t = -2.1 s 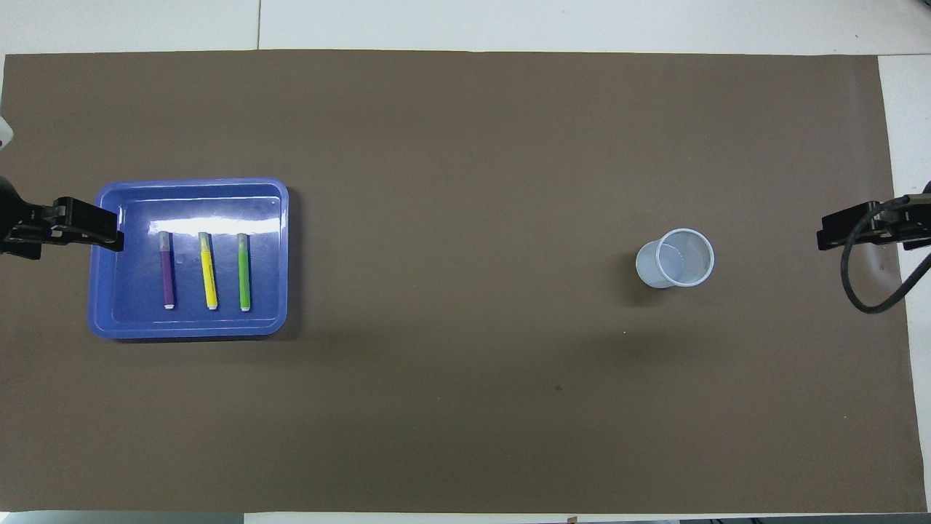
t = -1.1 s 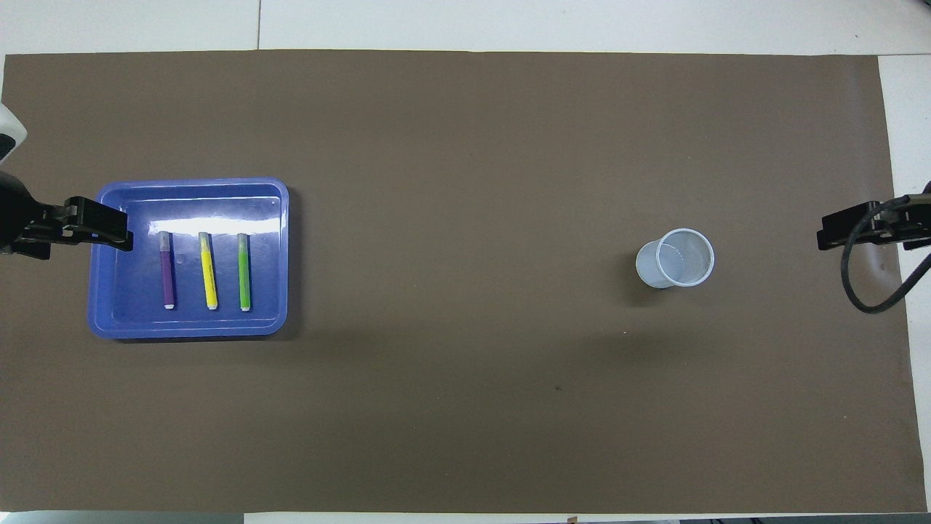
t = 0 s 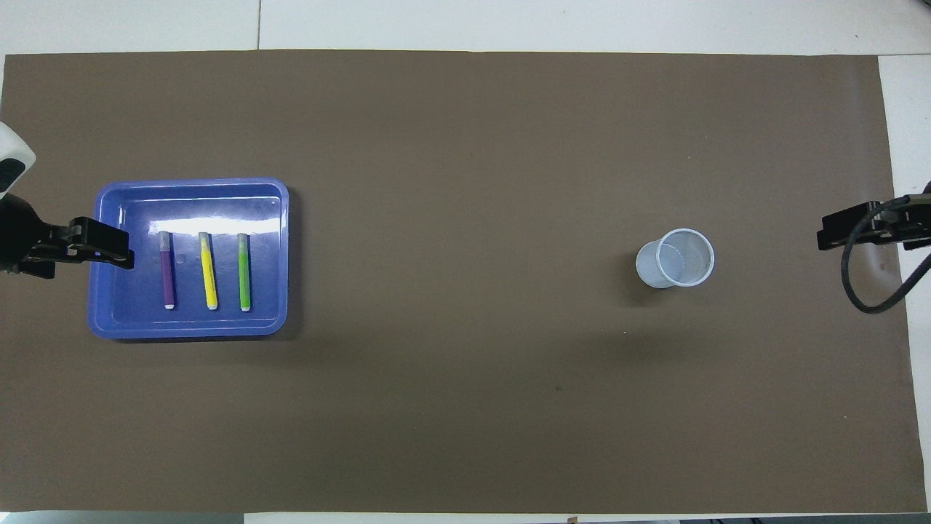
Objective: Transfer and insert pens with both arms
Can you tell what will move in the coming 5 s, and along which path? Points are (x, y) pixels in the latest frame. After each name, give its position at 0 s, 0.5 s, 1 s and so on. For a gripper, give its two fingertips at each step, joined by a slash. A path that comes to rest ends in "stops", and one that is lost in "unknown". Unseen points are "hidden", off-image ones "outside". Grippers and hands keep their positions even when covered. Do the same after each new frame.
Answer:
purple pen: (167, 271) (167, 271) (167, 271) (167, 271) (167, 271) (170, 268) (162, 264) (162, 263) (212, 266) (305, 267) (418, 280)
robot's left gripper: (120, 271)/(50, 280) (146, 267)/(88, 273) (181, 276)/(134, 281) (181, 270)/(143, 274) (181, 264)/(150, 267) (173, 264)/(164, 264) (167, 260)/(158, 261) (151, 250)/(141, 251) (214, 252)/(205, 260) (323, 258)/(318, 269) (438, 269)/(435, 282)
robot's right gripper: (903, 240)/(825, 240) (903, 240)/(825, 240) (903, 240)/(825, 240) (903, 240)/(825, 240) (903, 240)/(825, 240) (903, 240)/(825, 240) (903, 240)/(825, 240) (903, 240)/(825, 240) (903, 240)/(825, 240) (837, 261)/(770, 261) (741, 292)/(696, 281)

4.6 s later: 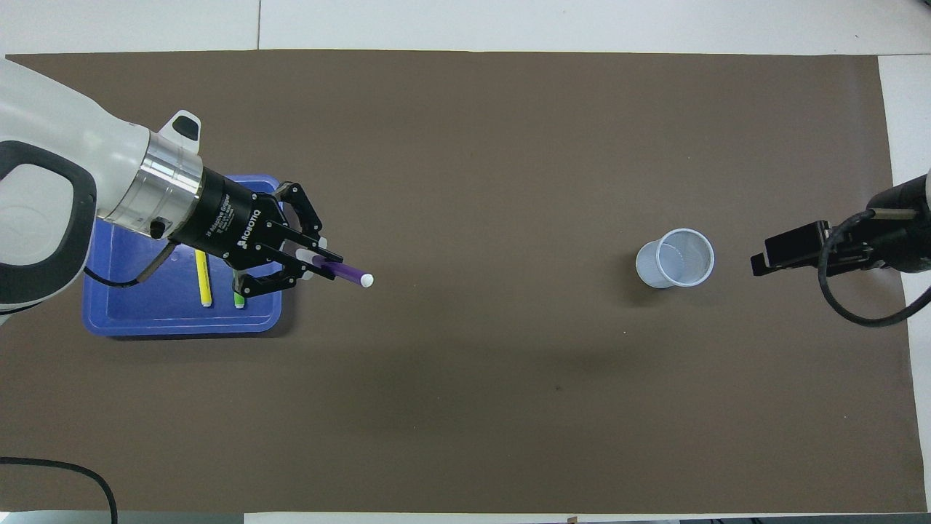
purple pen: (333, 268) (454, 285) (510, 290) (508, 291) (505, 291) (502, 290) (500, 290) (516, 293) (615, 280) (687, 260) (705, 255)
robot's left gripper: (356, 261)/(351, 273) (458, 277)/(457, 290) (503, 279)/(504, 292) (498, 283)/(500, 296) (496, 282)/(498, 295) (495, 279)/(497, 292) (495, 278)/(497, 291) (497, 258)/(505, 309) (418, 212)/(432, 283) (378, 201)/(383, 272) (341, 246)/(307, 298)
robot's right gripper: (805, 276)/(745, 273) (725, 291)/(683, 278) (611, 288)/(558, 275) (577, 285)/(532, 272) (556, 284)/(522, 274) (550, 281)/(524, 273) (539, 279)/(530, 276) (548, 285)/(538, 283) (683, 259)/(672, 262) (735, 236)/(726, 242) (725, 238)/(716, 244)

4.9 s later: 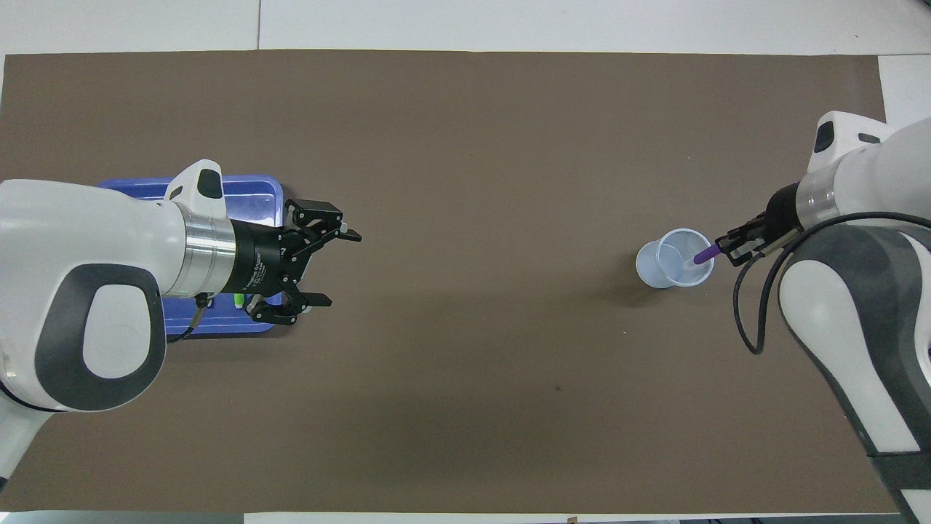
purple pen: (708, 253) (698, 260) (690, 266) (687, 271) (684, 275) (686, 274) (687, 274) hidden hidden hidden hidden
yellow pen: (202, 268) hidden (202, 268) (202, 268) (202, 268) (202, 268) (202, 268) (198, 266) (218, 264) (286, 268) (421, 288)
robot's left gripper: (355, 233)/(330, 293) (323, 274)/(271, 305) (276, 289)/(220, 293) (260, 278)/(204, 273) (225, 264)/(174, 262) (220, 261)/(175, 261) (214, 261)/(188, 261) (202, 258)/(193, 258) (217, 250)/(208, 254) (320, 261)/(314, 271) (413, 279)/(410, 291)
robot's right gripper: (733, 238)/(724, 244) (714, 252)/(705, 258) (708, 255)/(700, 260) (706, 258)/(698, 264) (721, 247)/(688, 270) (735, 233)/(695, 262) (677, 248)/(631, 267) (600, 276)/(554, 260) (552, 290)/(506, 263) (532, 277)/(491, 238) (503, 286)/(460, 247)

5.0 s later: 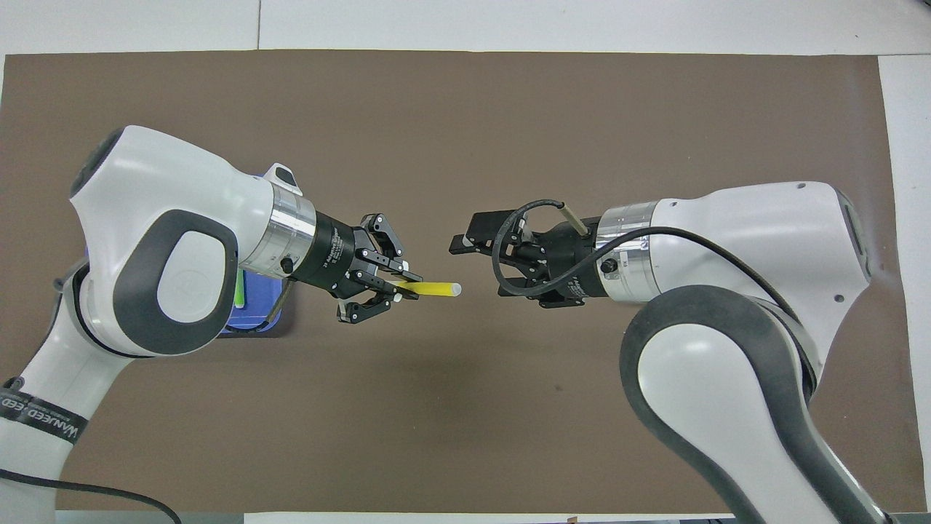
yellow pen: (420, 288) (431, 289) (426, 284) (431, 284) (439, 281) (505, 271) (652, 246) (707, 242) (697, 248) (687, 254) (678, 261)
robot's left gripper: (412, 278)/(409, 290) (423, 277)/(423, 290) (421, 280)/(420, 292) (421, 276)/(420, 288) (422, 277)/(422, 289) (410, 246)/(409, 308) (354, 227)/(338, 293) (310, 247)/(268, 288) (273, 258)/(219, 270) (263, 254)/(213, 258) (253, 254)/(215, 256)
robot's right gripper: (504, 286)/(460, 247) (474, 306)/(433, 277) (469, 304)/(434, 279) (459, 291)/(442, 279) (454, 287)/(446, 280) (519, 275)/(509, 272) (720, 224)/(710, 230) (724, 234)/(714, 240) (716, 239)/(707, 244) (700, 245)/(691, 250) (694, 256)/(685, 262)

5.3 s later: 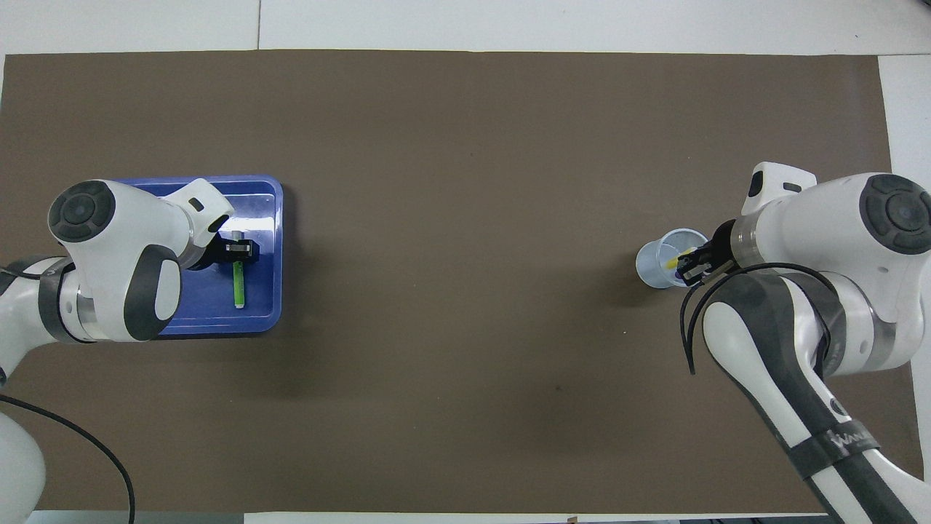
green pen: (237, 269) (234, 270) (235, 269) (268, 263) (361, 258) (428, 266) (471, 287) (468, 289) (465, 286) stops
robot's left gripper: (251, 255)/(217, 256) (238, 253)/(229, 253) (231, 253)/(221, 254) (266, 239)/(258, 246) (352, 248)/(348, 259) (430, 263)/(429, 274) (449, 283)/(449, 295) (448, 283)/(448, 295) (446, 279)/(447, 291) stops
robot's right gripper: (692, 256)/(684, 261) (690, 256)/(681, 261) (702, 250)/(670, 272) (714, 239)/(678, 265) (669, 240)/(633, 255) (564, 268)/(526, 253) (535, 276)/(499, 260) (513, 291)/(478, 276) (503, 294)/(476, 282) (499, 284)/(481, 276) (499, 279)/(482, 271)

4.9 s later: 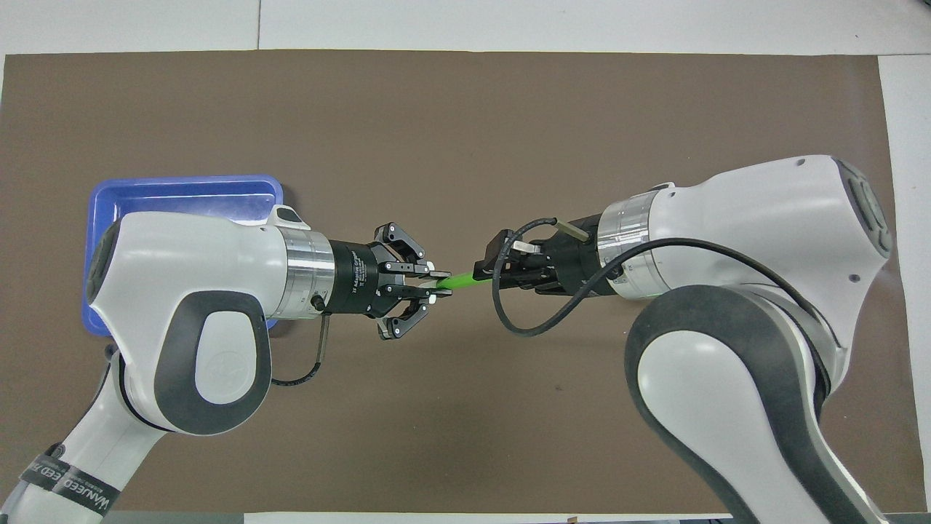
green pen: (461, 281) (461, 282) (480, 279) (574, 257) (693, 219) (704, 230) (698, 247) (694, 249) (686, 254) stops
robot's left gripper: (444, 275)/(445, 287) (445, 276)/(446, 288) (438, 252)/(443, 304) (425, 236)/(434, 305) (424, 233)/(434, 302) (388, 220)/(385, 288) (313, 242)/(272, 292) (230, 267)/(160, 278) (173, 284)/(97, 278) (163, 268)/(87, 266) (157, 272)/(80, 269)
robot's right gripper: (499, 279)/(481, 271) (493, 277)/(483, 272) (503, 275)/(493, 271) (635, 238)/(624, 238) (715, 204)/(705, 210) (720, 215)/(711, 222) (720, 234)/(711, 240) (713, 236)/(705, 242) (704, 245)/(696, 251) (718, 236)/(688, 257) (747, 219)/(712, 246)

